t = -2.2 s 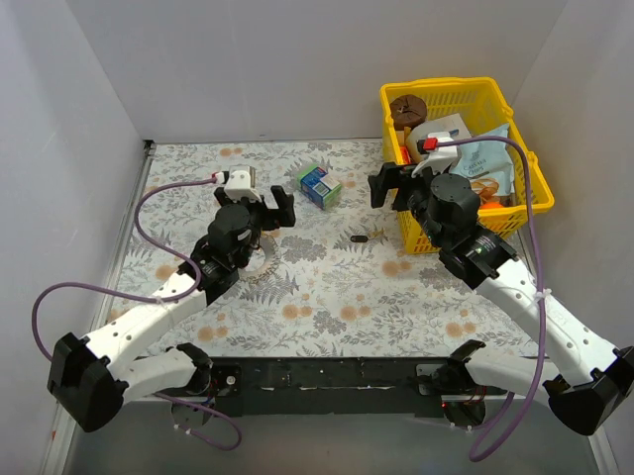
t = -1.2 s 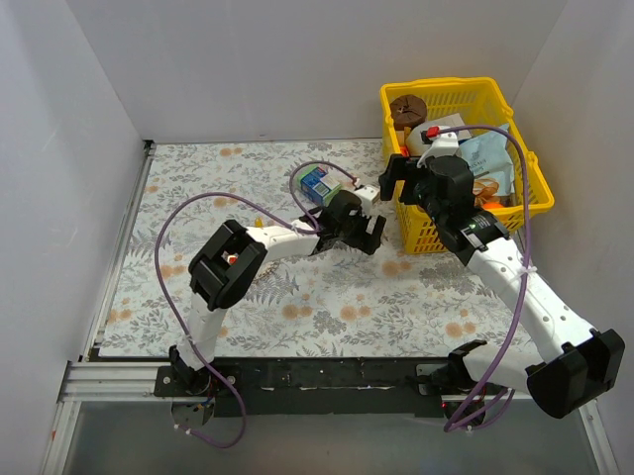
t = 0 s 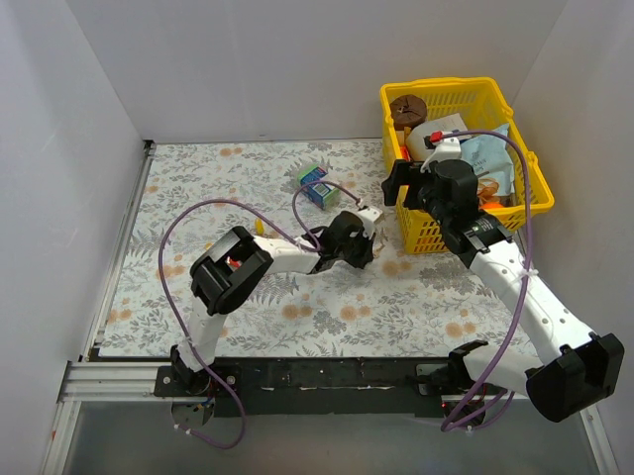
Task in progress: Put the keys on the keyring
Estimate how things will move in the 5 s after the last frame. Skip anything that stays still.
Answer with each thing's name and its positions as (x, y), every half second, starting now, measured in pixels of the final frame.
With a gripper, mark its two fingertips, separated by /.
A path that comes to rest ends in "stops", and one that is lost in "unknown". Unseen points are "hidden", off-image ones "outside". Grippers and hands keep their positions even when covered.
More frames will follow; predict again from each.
large metal keyring with tagged keys: (251, 256) (251, 256) (251, 256) (251, 256) (251, 256) (262, 258) (284, 261) (293, 265) (295, 269) stops
robot's left gripper: (371, 259)/(372, 260) (361, 265)/(388, 282) (275, 213)/(303, 207) (197, 235)/(220, 211) (198, 240)/(222, 216) (203, 249)/(227, 226) (214, 251)/(238, 231) (218, 250)/(242, 231) (226, 257)/(249, 240) (229, 253)/(251, 236) (233, 256)/(255, 239)
robot's right gripper: (384, 183)/(417, 182) (382, 185)/(415, 183) (360, 196)/(390, 189) (278, 245)/(282, 242) (259, 258)/(259, 258) (270, 261)/(270, 261) (303, 267)/(303, 267) (296, 273)/(296, 273) (298, 278)/(298, 278) (285, 256)/(298, 246) (293, 250)/(310, 239)

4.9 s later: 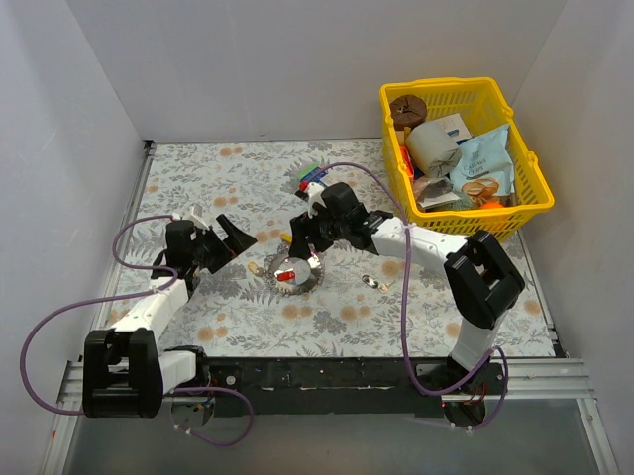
large metal keyring with tagged keys: (295, 271) (295, 271) (295, 271) (295, 271) (295, 271) (297, 271) (301, 271) (303, 276) stops
robot's left gripper: (233, 255)/(255, 238) (259, 248)/(286, 237) (250, 245)/(278, 233) (245, 254)/(265, 239) (254, 261)/(266, 251) (264, 261)/(272, 256) (272, 258)/(273, 257) (275, 260)/(276, 260) (260, 258)/(285, 250) (250, 257)/(271, 245) (261, 270)/(273, 262)
robot's right gripper: (290, 253)/(307, 241) (316, 242)/(334, 233) (316, 250)/(330, 243) (298, 248)/(309, 242) (290, 251)/(299, 245) (289, 252)/(298, 247) (294, 255)/(302, 249) (301, 262)/(309, 257) (303, 264)/(311, 259) (298, 256)/(306, 251) (286, 259)/(291, 255)

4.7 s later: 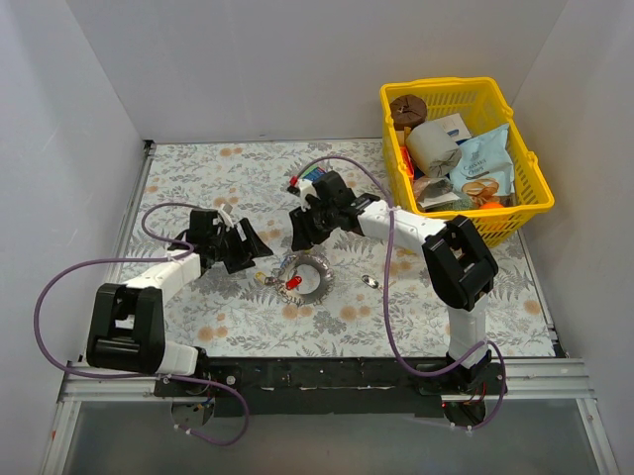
robot's left gripper: (255, 263)/(272, 252) (263, 272)/(273, 265) (266, 271)/(274, 265) (267, 272)/(274, 266) (271, 270)/(275, 266) (274, 266)/(278, 263) (279, 262)/(283, 259) (272, 260)/(278, 255) (270, 269)/(276, 264) (275, 267)/(280, 263) (278, 266)/(281, 262)
robot's right gripper: (292, 249)/(300, 244) (281, 268)/(284, 266) (278, 273)/(279, 272) (279, 270)/(281, 268) (278, 261)/(281, 260) (284, 256)/(286, 255) (286, 260)/(288, 259) (285, 256)/(289, 254) stops

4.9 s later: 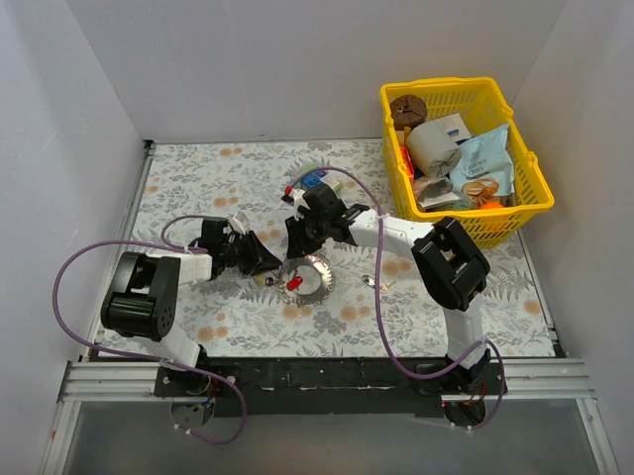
large metal keyring with tagged keys: (306, 280) (306, 280) (306, 280) (306, 279) (305, 279) (302, 279) (306, 279) (302, 285) (297, 289) (295, 287) (297, 284)
robot's left gripper: (278, 265)/(281, 262) (273, 266)/(278, 261) (272, 265)/(277, 260) (269, 263)/(272, 261) (275, 302)/(277, 301) (278, 298)/(279, 297) (282, 293)/(284, 292) (276, 278)/(277, 278) (280, 259)/(281, 259) (273, 251)/(275, 250) (259, 274)/(261, 273)
robot's right gripper: (288, 256)/(292, 254) (283, 260)/(290, 256) (284, 263)/(289, 261) (313, 248)/(318, 247) (327, 252)/(327, 252) (325, 265)/(325, 265) (330, 269)/(330, 269) (331, 284)/(331, 284) (311, 314)/(311, 314) (303, 305)/(303, 305) (332, 261)/(332, 261)

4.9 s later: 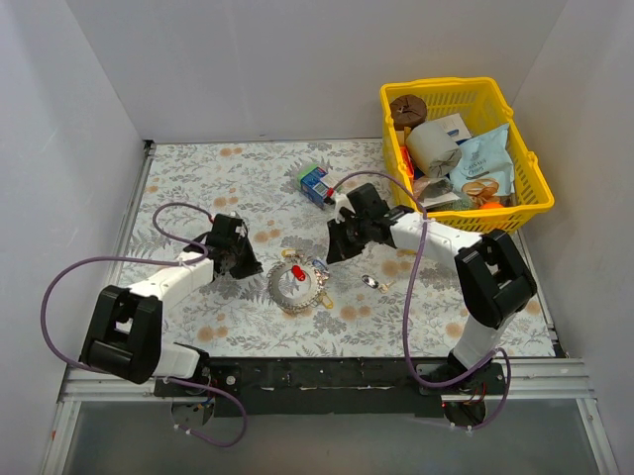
large metal keyring with tagged keys: (296, 285) (301, 280) (305, 275) (306, 274) (301, 273) stops
robot's left gripper: (260, 269)/(261, 269) (270, 272)/(272, 271) (285, 251)/(286, 250) (288, 244)/(290, 243) (274, 246)/(293, 240) (285, 250)/(302, 247) (315, 272)/(328, 275) (321, 279)/(334, 284) (323, 273)/(336, 278) (322, 270)/(335, 274) (305, 251)/(316, 251)
robot's right gripper: (327, 262)/(327, 262) (340, 275)/(340, 275) (344, 275)/(344, 275) (344, 276)/(344, 276) (328, 282)/(328, 282) (335, 276)/(335, 276) (352, 261)/(352, 261) (350, 261)/(350, 261) (348, 263)/(348, 263) (339, 270)/(342, 268) (325, 272)/(333, 266)

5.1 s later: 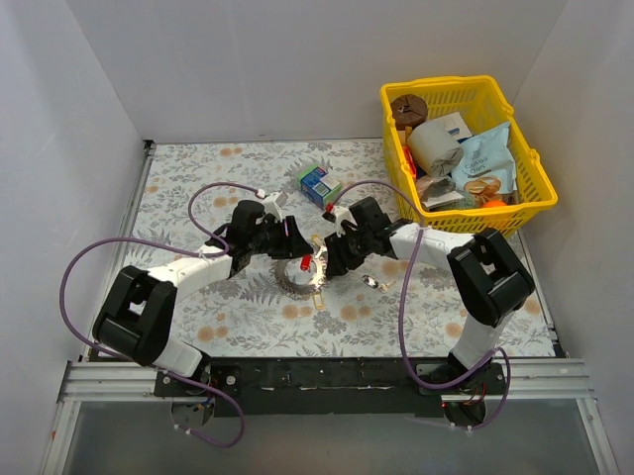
robot's right gripper: (326, 274)/(334, 269) (329, 276)/(331, 275) (324, 282)/(324, 282) (322, 278)/(328, 273) (319, 283)/(326, 277) (317, 284)/(321, 280) (317, 278)/(317, 278) (315, 274)/(315, 274) (311, 264)/(311, 264) (306, 259)/(306, 259) (306, 258)/(306, 258)

